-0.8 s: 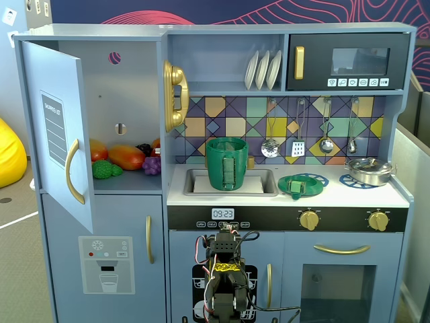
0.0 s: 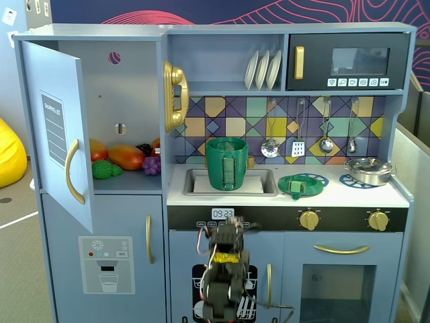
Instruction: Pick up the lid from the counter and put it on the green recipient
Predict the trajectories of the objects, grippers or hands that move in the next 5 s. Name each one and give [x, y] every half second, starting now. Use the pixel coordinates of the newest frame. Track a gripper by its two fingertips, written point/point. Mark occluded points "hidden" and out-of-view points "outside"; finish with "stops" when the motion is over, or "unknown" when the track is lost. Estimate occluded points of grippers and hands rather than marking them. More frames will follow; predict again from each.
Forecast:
green plastic lid: [300, 186] [300, 186] [300, 186] [300, 186] [301, 181] [302, 174] [302, 166] [266, 148] [234, 134] [224, 135] [226, 141]
black robot gripper: [230, 241]/[236, 241] [253, 208]/[269, 210] [272, 191]/[294, 192] [288, 188]/[306, 190] [294, 183]/[308, 185] [296, 173]/[307, 175] [298, 164]/[305, 165] [262, 146]/[270, 147] [231, 132]/[239, 132] [222, 133]/[229, 133] [223, 138]/[230, 138]

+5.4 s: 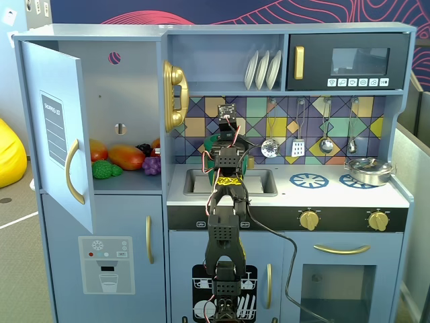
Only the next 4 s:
black robot gripper: [223, 141]/[230, 141] [223, 141]/[232, 141] [223, 141]/[238, 141] [222, 135]/[240, 135] [221, 130]/[240, 130] [224, 181]/[240, 181] [228, 232]/[239, 232] [229, 251]/[235, 251] [228, 250]/[234, 250]

